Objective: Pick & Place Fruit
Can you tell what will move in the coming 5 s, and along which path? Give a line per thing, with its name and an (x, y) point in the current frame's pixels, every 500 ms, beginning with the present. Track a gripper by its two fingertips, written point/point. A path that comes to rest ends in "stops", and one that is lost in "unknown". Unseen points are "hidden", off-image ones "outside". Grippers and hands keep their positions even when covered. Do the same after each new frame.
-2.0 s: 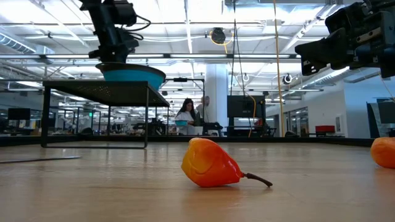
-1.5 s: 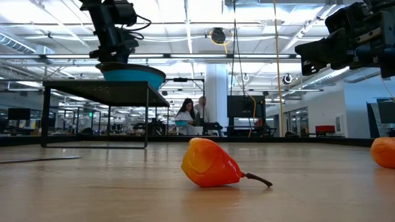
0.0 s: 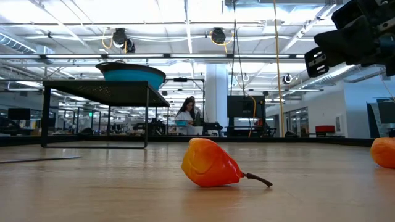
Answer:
red-yellow pear with stem: (213, 163) (213, 163) (213, 163) (213, 163) (203, 162) (200, 162) (203, 156) (206, 149) (208, 124) (207, 47) hidden
robot's left gripper: outside (172, 23)/outside (201, 73)/(183, 61) (219, 108)/(206, 100) (224, 144)/(215, 149) (217, 171)/(206, 183) (213, 175)/(207, 180) (218, 172)/(215, 175) (223, 139)/(221, 138) (219, 39)/(217, 29) outside
robot's right gripper: (314, 38)/(314, 38) (314, 38)/(314, 38) (314, 38)/(314, 38) (314, 39)/(314, 39) (314, 44)/(314, 44) (314, 44)/(314, 44) (314, 44)/(314, 44) (314, 44)/(314, 44) (314, 45)/(314, 45) (315, 48)/(315, 48) (315, 49)/(315, 49)

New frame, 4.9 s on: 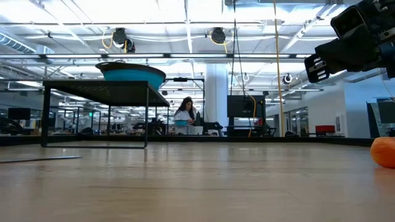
red-yellow pear with stem: hidden hidden hidden hidden hidden hidden (177, 39) (169, 34) hidden hidden hidden
robot's left gripper: outside outside outside outside outside outside (185, 52)/(187, 52) (169, 37)/(172, 43) (151, 62)/(153, 65) (139, 58)/(142, 58) (131, 67)/(134, 66)
robot's right gripper: (315, 49)/(315, 49) (315, 50)/(315, 50) (315, 50)/(315, 50) (315, 50)/(315, 50) (315, 50)/(315, 50) (315, 50)/(315, 50) (315, 50)/(315, 50) (315, 50)/(315, 50) (315, 52)/(315, 52) (317, 60)/(317, 60) (315, 55)/(315, 55)

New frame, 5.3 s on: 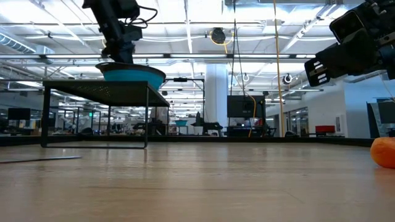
orange pear: (387, 152) (387, 152) (387, 152) (387, 152) (387, 152) (387, 152) (386, 152) (383, 152) (367, 137) (291, 57) hidden
robot's left gripper: (131, 72)/(134, 72) (130, 74)/(136, 73) (127, 51)/(133, 47) (125, 1)/outside outside outside (91, 19)/(81, 5) (85, 22)/(74, 9) (85, 22)/(74, 9) (90, 27)/(78, 12) (102, 34)/(91, 22)
robot's right gripper: (315, 55)/(315, 55) (316, 55)/(316, 55) (333, 42)/(333, 42) (337, 36)/(320, 41) (380, 92)/(333, 96) outside/(353, 117) outside/(354, 139) outside/(347, 155) (381, 157)/(350, 151) (284, 62)/(265, 64) outside

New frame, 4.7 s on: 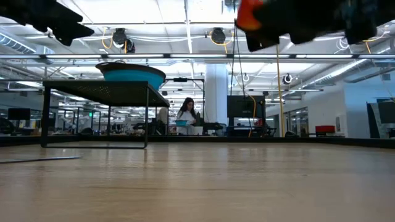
orange pear: (251, 14) hidden hidden hidden hidden (217, 0) (216, 0) (216, 0) (216, 0) (214, 4) (204, 7)
robot's left gripper: (95, 33)/(83, 21) (102, 34)/(91, 22) (104, 27)/(88, 13) outside outside outside outside outside outside outside outside
robot's right gripper: (252, 16)/(239, 24) outside outside outside outside outside outside outside outside outside/(210, 1) (216, 4)/(209, 24)

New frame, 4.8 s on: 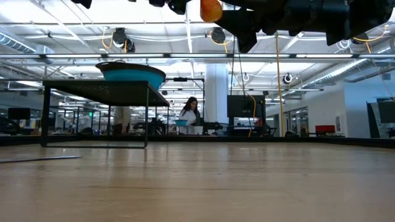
orange pear: (211, 9) (193, 3) hidden hidden hidden hidden hidden hidden hidden hidden (174, 17)
robot's right gripper: outside/(209, 12) (224, 41)/(216, 56) (251, 102)/(245, 104) (271, 104)/(271, 104) (298, 75)/(298, 75) (350, 37)/(350, 37) (341, 44)/(341, 44) (331, 47)/(331, 47) (313, 63)/(313, 63) (313, 67)/(313, 67) (313, 67)/(313, 67)

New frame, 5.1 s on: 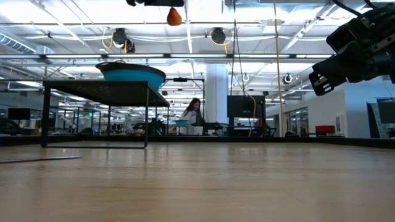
orange pear: (174, 17) (152, 30) (140, 47) (129, 65) hidden hidden hidden hidden hidden hidden hidden
robot's left gripper: (185, 2)/(185, 2) (163, 20)/(163, 20) (147, 43)/(147, 43) (138, 60)/(138, 60) (140, 71)/(140, 71) (140, 71)/(141, 71) (139, 55)/(146, 54) (148, 21)/(149, 8) (144, 16)/outside (135, 46)/(134, 31) (111, 60)/(109, 44)
robot's right gripper: (313, 67)/(313, 67) (314, 68)/(314, 68) (314, 68)/(314, 68) (314, 68)/(314, 68) (314, 69)/(314, 69) (314, 69)/(314, 69) (314, 69)/(314, 69) (314, 69)/(314, 69) (311, 65)/(311, 65) (296, 69)/(296, 69) (300, 60)/(300, 60)

